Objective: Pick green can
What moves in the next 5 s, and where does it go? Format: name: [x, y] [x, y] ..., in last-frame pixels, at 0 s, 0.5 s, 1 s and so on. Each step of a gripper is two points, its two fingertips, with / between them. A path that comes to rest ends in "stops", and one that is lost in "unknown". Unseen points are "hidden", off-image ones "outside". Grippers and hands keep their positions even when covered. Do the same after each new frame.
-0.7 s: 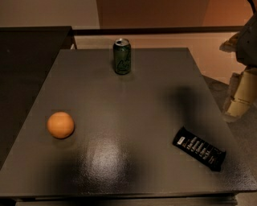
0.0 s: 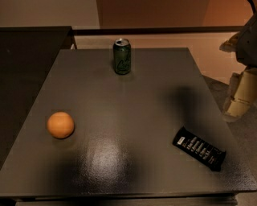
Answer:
robot gripper: [229, 119]/[221, 48] [196, 91]/[203, 35] [171, 70]/[187, 24] [152, 58]/[172, 18] [137, 57]/[155, 19] [124, 57]/[142, 21] [116, 61]/[135, 27] [114, 64]/[131, 32] [114, 63]/[129, 36] [116, 57]/[122, 46] [119, 54]/[124, 43]

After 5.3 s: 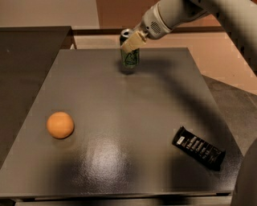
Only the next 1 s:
green soda can: [130, 48] [135, 38] [140, 25]
robot gripper: [123, 49]/[128, 38] [128, 39]/[134, 28] [133, 27]/[139, 15]

